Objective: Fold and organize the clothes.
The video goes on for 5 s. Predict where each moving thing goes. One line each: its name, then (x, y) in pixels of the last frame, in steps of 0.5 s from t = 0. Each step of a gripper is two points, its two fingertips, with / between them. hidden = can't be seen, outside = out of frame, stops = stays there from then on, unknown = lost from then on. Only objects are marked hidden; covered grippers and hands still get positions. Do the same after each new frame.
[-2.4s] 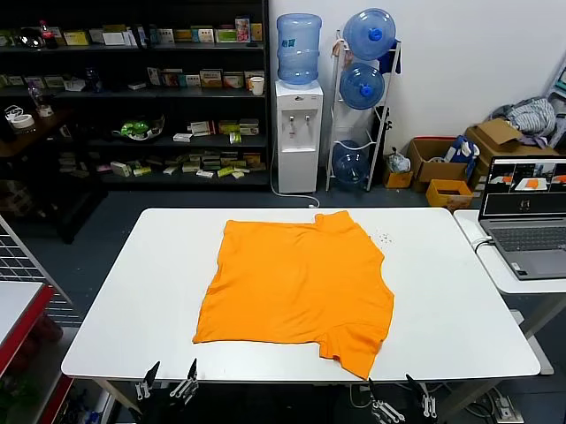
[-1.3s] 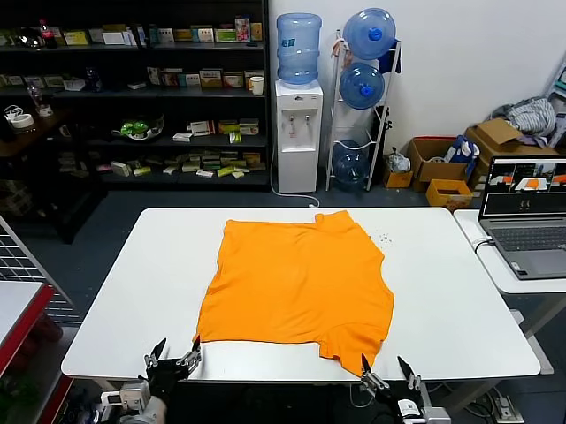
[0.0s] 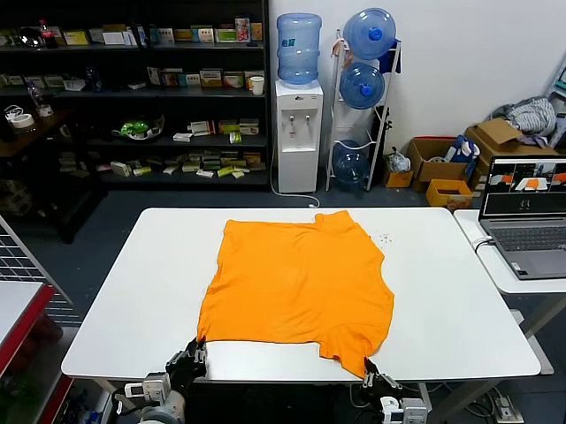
robot's left gripper: (196, 335)/(204, 335) (196, 339)/(198, 339) (190, 348)/(192, 348) (198, 323)/(199, 323) (204, 290)/(206, 290) (207, 279)/(209, 279) (193, 281)/(210, 281) (184, 305)/(216, 304) (185, 306)/(215, 304) (193, 306)/(217, 305) (205, 307)/(209, 307)
robot's right gripper: (368, 359)/(365, 359) (375, 365)/(372, 365) (387, 371)/(384, 371) (389, 321)/(386, 321) (384, 286)/(381, 286) (368, 275)/(365, 275) (379, 275)/(361, 276) (408, 302)/(375, 303) (402, 309)/(371, 308) (392, 313)/(371, 312) (384, 315)/(381, 315)

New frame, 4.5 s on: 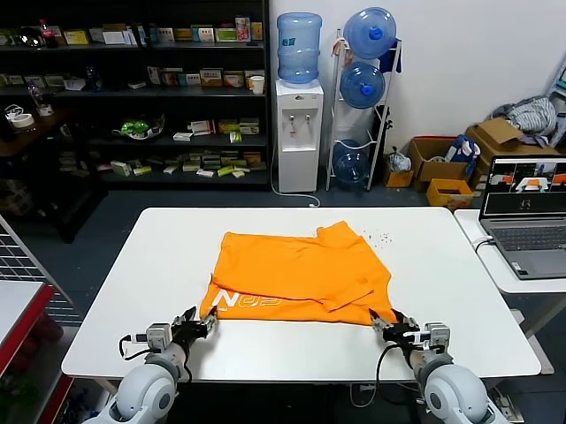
orange T-shirt: (300, 277) (300, 277) (299, 278) (300, 291) (301, 304) (302, 312) stops
robot's left gripper: (193, 306)/(217, 305) (205, 307)/(209, 307) (203, 305)/(205, 304) (197, 312)/(199, 312) (195, 345)/(199, 345) (183, 336)/(206, 335) (191, 274)/(221, 271) (194, 256)/(221, 252) (196, 257)/(222, 255) (202, 261)/(222, 260) (214, 261)/(219, 261)
robot's right gripper: (392, 313)/(371, 312) (384, 315)/(381, 315) (392, 313)/(389, 313) (403, 333)/(400, 333) (409, 355)/(406, 355) (423, 323)/(401, 323) (409, 258)/(379, 255) (378, 245)/(351, 242) (367, 251)/(341, 249) (355, 254)/(340, 253) (347, 253)/(345, 253)

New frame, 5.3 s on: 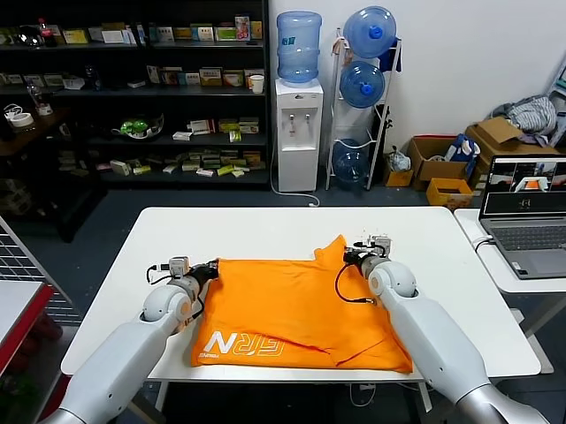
orange T-shirt: (302, 312) (300, 310) (300, 316) (300, 325) (302, 329) (302, 330) (302, 330) (302, 330) (302, 330) (298, 329) (265, 324)
robot's left gripper: (216, 260)/(218, 260) (210, 253)/(211, 253) (209, 260)/(211, 260) (209, 279)/(211, 279) (209, 297)/(211, 297) (206, 306)/(210, 306) (196, 314)/(218, 315) (191, 319)/(223, 320) (202, 323)/(218, 323) (211, 319)/(214, 319) (180, 304)/(182, 304)
robot's right gripper: (348, 248)/(345, 248) (361, 249)/(359, 249) (375, 266)/(372, 266) (380, 286)/(377, 286) (379, 295)/(377, 295) (385, 300)/(377, 301) (405, 302)/(378, 303) (412, 304)/(380, 304) (413, 304)/(380, 304) (411, 303)/(379, 303) (408, 299)/(376, 299)

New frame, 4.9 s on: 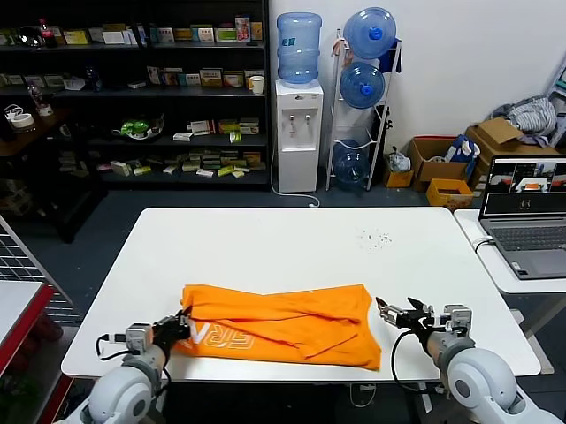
orange T-shirt: (279, 326) (220, 318) (207, 317) (224, 318) (228, 318) (231, 318) (231, 318) (231, 318) (231, 318) (231, 318) (225, 316)
robot's left gripper: (192, 306)/(194, 306) (118, 288)/(121, 288) (141, 292)/(143, 292) (214, 291)/(216, 291) (246, 293)/(248, 293) (240, 295)/(258, 292) (190, 295)/(220, 294) (175, 300)/(202, 303) (174, 303)/(201, 306) (180, 307)/(198, 310) (193, 309)/(195, 310)
robot's right gripper: (409, 300)/(377, 299) (404, 297)/(372, 296) (407, 301)/(375, 299) (408, 306)/(376, 303) (408, 307)/(375, 304) (408, 309)/(376, 306) stops

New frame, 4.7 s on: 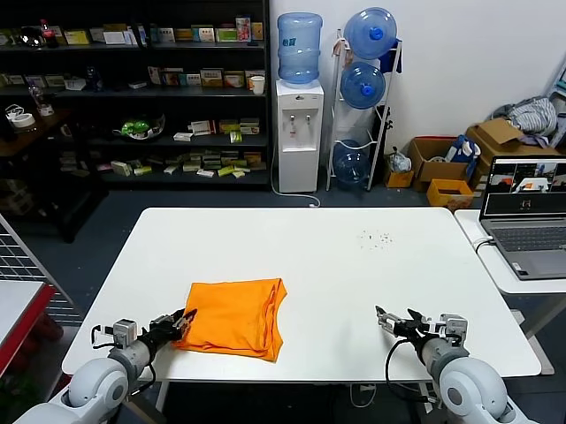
orange T-shirt: (231, 318) (220, 314) (210, 311) (163, 299) (125, 292) (149, 289) (226, 293) (284, 294) (304, 294) (312, 294) (312, 294)
robot's left gripper: (186, 308)/(197, 310) (194, 307)/(196, 307) (184, 291)/(186, 292) (132, 276)/(134, 277) (90, 266)/(92, 266) (113, 274)/(115, 275) (263, 286)/(265, 286) (329, 284)/(330, 284) (338, 278)/(340, 278) (330, 265)/(345, 265) (212, 275)/(240, 273)
robot's right gripper: (409, 312)/(377, 308) (410, 311)/(377, 307) (407, 303)/(375, 299) (413, 287)/(380, 285) (418, 285)/(385, 283) (420, 291)/(386, 288) (436, 304)/(400, 298) (442, 313)/(406, 305) (438, 315)/(403, 308) (435, 301)/(400, 297) (442, 283)/(408, 284)

